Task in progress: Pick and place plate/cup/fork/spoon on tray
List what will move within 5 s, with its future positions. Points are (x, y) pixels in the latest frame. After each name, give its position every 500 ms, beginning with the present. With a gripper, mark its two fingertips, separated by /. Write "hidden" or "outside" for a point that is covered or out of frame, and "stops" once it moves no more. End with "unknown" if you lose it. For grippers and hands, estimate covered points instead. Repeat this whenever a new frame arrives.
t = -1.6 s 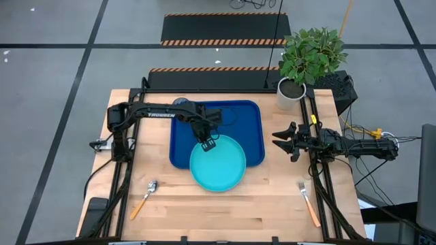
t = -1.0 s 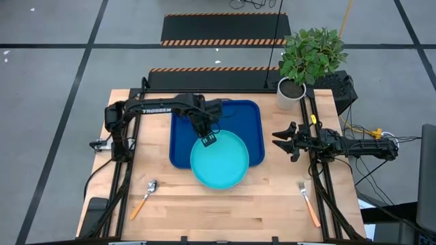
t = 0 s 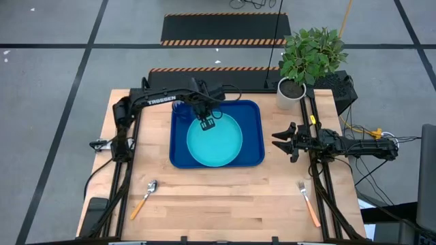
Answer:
robot's left gripper: (203, 116)/(203, 116) (208, 114)/(208, 114) (207, 110)/(207, 110) (208, 113)/(208, 113) (209, 112)/(210, 113) (209, 111)/(210, 114) (210, 113)/(211, 117) (223, 124)/(224, 128) (236, 143)/(237, 147) (239, 153)/(239, 158) (236, 159)/(236, 164)

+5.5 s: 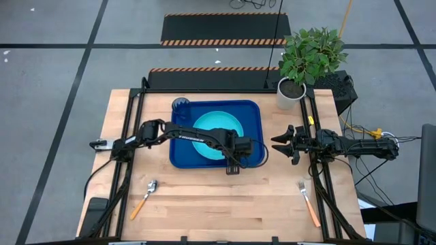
robot's left gripper: (237, 157)/(237, 161) (235, 157)/(235, 161) (240, 158)/(240, 163) (241, 144)/(241, 149) (248, 124)/(249, 128) (235, 121)/(236, 125) (249, 123)/(250, 128) (248, 131)/(250, 135) (248, 135)/(249, 139) (255, 143)/(256, 148) (228, 130)/(229, 134)
robot's right gripper: (272, 146)/(272, 140) (272, 146)/(272, 140) (272, 146)/(272, 140) (272, 145)/(272, 139) (273, 140)/(273, 134) (273, 137)/(274, 131) (273, 136)/(274, 130) (273, 135)/(274, 129) (273, 136)/(274, 130) (273, 138)/(274, 131) (271, 142)/(272, 135)

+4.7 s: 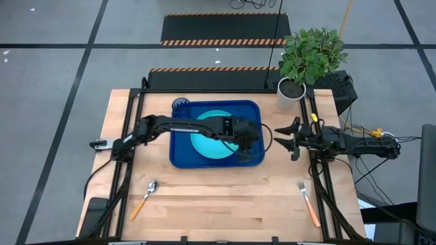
turquoise plate: (217, 135) (217, 135) (217, 135) (217, 135) (217, 135) (217, 135) (217, 136) (217, 137) (223, 146) (225, 150) (225, 150)
blue tray: (217, 134) (217, 134) (217, 134) (217, 134) (217, 134) (217, 134) (217, 135) (217, 136) (223, 146) (225, 150) (225, 150)
translucent blue cup: (181, 108) (181, 108) (181, 108) (181, 108) (181, 108) (181, 108) (182, 109) (183, 109) (191, 115) (194, 118) (194, 118)
robot's left gripper: (252, 139)/(252, 144) (213, 127)/(214, 132) (195, 132)/(197, 137) (188, 136)/(190, 140) stops
robot's right gripper: (276, 136)/(276, 129) (267, 144)/(268, 137) (252, 143)/(253, 136) (246, 146)/(246, 140) (249, 163)/(250, 157) (248, 163)/(249, 157) (247, 164)/(248, 158) (247, 169)/(248, 163) (251, 182)/(252, 177) (250, 177)/(251, 172) (253, 154)/(253, 152)

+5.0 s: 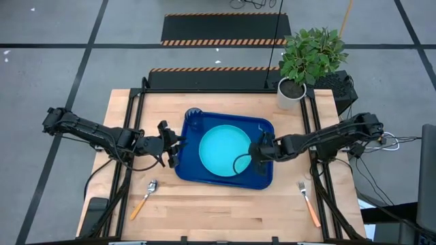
robot's right gripper: (253, 154)/(253, 152) (247, 130)/(247, 130) (238, 116)/(238, 116) (237, 113)/(237, 113) (234, 113)/(234, 113) (229, 113)/(229, 113) (224, 116)/(224, 116) (224, 119)/(224, 119) (233, 116)/(233, 116) (255, 140)/(255, 140) (252, 147)/(252, 147)

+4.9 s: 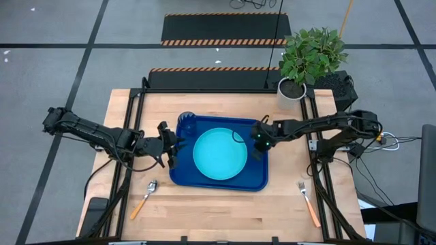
robot's right gripper: (252, 148)/(252, 148) (257, 151)/(257, 151) (262, 150)/(262, 150) (258, 146)/(258, 146) (258, 143)/(258, 143) (275, 151)/(275, 151) (257, 153)/(257, 153) (246, 152)/(246, 152) (246, 153)/(246, 153) (243, 149)/(243, 149) (254, 152)/(254, 152)

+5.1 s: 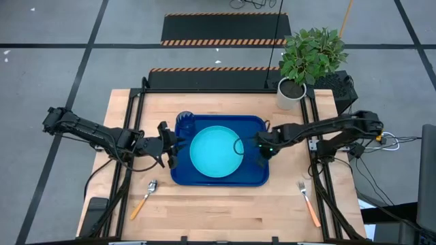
fork with orange handle: (310, 204) (310, 204) (310, 204) (310, 204) (310, 204) (310, 204) (310, 204) (307, 207) (302, 206) (291, 197) (279, 178)
robot's right gripper: (261, 153)/(261, 153) (284, 177)/(284, 177) (304, 196)/(304, 196) (302, 203)/(306, 202) (303, 204)/(311, 202) (306, 203)/(312, 201) (304, 205)/(310, 203) (303, 208)/(305, 208) (300, 207)/(301, 207) (289, 198)/(290, 197) (273, 174)/(273, 174)

